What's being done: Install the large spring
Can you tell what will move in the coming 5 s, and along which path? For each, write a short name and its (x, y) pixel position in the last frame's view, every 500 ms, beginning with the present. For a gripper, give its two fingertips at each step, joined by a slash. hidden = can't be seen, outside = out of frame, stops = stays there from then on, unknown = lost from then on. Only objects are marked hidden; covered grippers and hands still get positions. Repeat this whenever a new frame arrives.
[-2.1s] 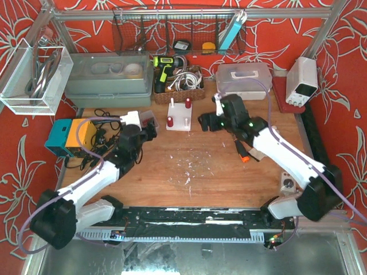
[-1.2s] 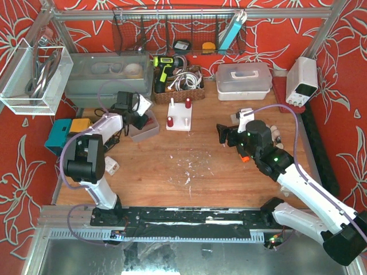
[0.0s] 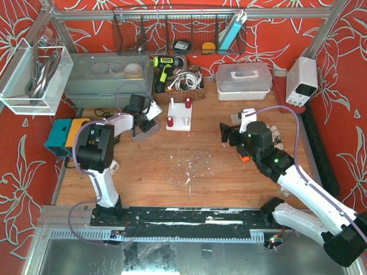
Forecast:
large red spring: hidden hidden hidden hidden hidden hidden hidden (155, 116) (180, 139) (185, 139) (186, 136)
robot's left gripper: (147, 118)/(152, 124) (145, 117)/(150, 123) (142, 117)/(149, 125) (143, 120)/(149, 127) (143, 119)/(150, 127) (144, 122)/(148, 126) (141, 110)/(146, 114) (157, 117)/(162, 121) (182, 137)/(186, 143) stops
robot's right gripper: (221, 123)/(244, 120) (221, 124)/(244, 120) (221, 124)/(244, 120) (221, 124)/(244, 120) (221, 124)/(244, 121) (221, 124)/(243, 121) (221, 125)/(243, 121) (209, 125)/(228, 121) (180, 133)/(191, 128) (181, 141)/(187, 138) (179, 140)/(183, 137)

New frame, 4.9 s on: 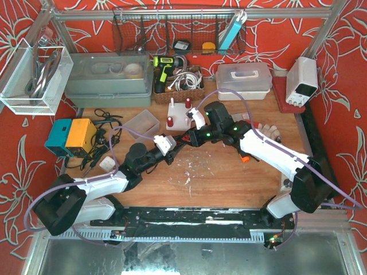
large red spring: (185, 139) (190, 124) hidden hidden hidden hidden hidden hidden hidden hidden hidden
robot's left gripper: (182, 137)/(186, 143) (162, 128)/(181, 140) (141, 133)/(162, 137) stops
robot's right gripper: (179, 140)/(183, 138) (189, 121)/(194, 119) (184, 114)/(189, 111) (183, 114)/(189, 112) (182, 114)/(187, 111) (183, 115)/(188, 112) (183, 115)/(188, 112) (182, 114)/(187, 111) (182, 116)/(188, 114) (183, 118)/(188, 115) (184, 122)/(189, 119)

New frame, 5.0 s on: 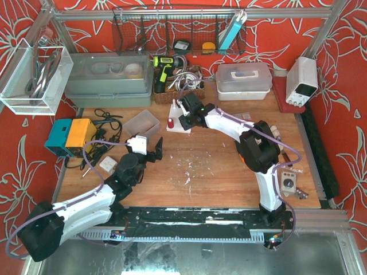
large red spring: hidden hidden hidden hidden hidden hidden hidden hidden hidden (151, 115) (168, 113)
robot's left gripper: (140, 133)/(162, 138) (138, 121)/(160, 121) (139, 110)/(149, 113) (145, 118)/(151, 121) (145, 124)/(152, 129) (141, 121)/(148, 126) (140, 119)/(148, 123) (138, 121)/(146, 126) (141, 126)/(146, 129) (144, 117)/(148, 119) (167, 115)/(171, 120)
robot's right gripper: (184, 122)/(189, 120) (188, 121)/(202, 114) (198, 134)/(217, 125) (193, 135)/(211, 126) (193, 133)/(211, 125) (194, 133)/(212, 124) (194, 132)/(213, 124) (195, 132)/(214, 124) (195, 132)/(214, 123) (199, 130)/(219, 123) (190, 122)/(202, 119)

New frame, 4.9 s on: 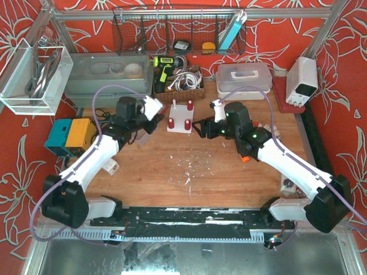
large red spring: (163, 111) (189, 127) (184, 136) (183, 137) (184, 138) (185, 139) (185, 138) (192, 127) (190, 123) (187, 123) (187, 122)
robot's left gripper: (160, 111)/(164, 116) (182, 127)/(185, 134) (181, 127)/(182, 134) (178, 132)/(178, 139) (181, 133)/(180, 139) (181, 133)/(180, 139) (179, 128)/(179, 141) (156, 106)/(176, 122) (177, 112)/(186, 113) (185, 120)/(192, 120) (187, 121)/(191, 120)
robot's right gripper: (192, 125)/(206, 120) (184, 127)/(194, 122) (194, 135)/(204, 122) (188, 138)/(193, 127) (183, 144)/(186, 134) (182, 144)/(185, 137) (185, 145)/(186, 139) (193, 129)/(196, 123) (188, 128)/(191, 122) stops

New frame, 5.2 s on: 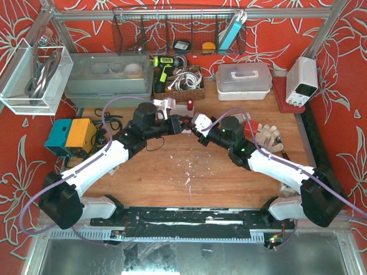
large red spring: (186, 122) (184, 115) (182, 105) hidden hidden hidden hidden (174, 105) stops
robot's left gripper: (187, 121)/(191, 121) (186, 113)/(191, 113) (174, 100)/(180, 100) (170, 96)/(176, 96) (170, 97)/(175, 98) (169, 97)/(178, 98) (157, 93)/(174, 95) (134, 125)/(155, 129) (119, 136)/(141, 137) (123, 135)/(144, 137) (123, 132)/(144, 134)
robot's right gripper: (187, 126)/(190, 119) (188, 130)/(202, 115) (215, 127)/(237, 120) (218, 131)/(240, 126) (218, 130)/(240, 125) (217, 132)/(239, 126) (219, 129)/(241, 124) (240, 120)/(263, 117) (249, 134)/(270, 131) (252, 133)/(274, 133) (252, 133)/(273, 133)

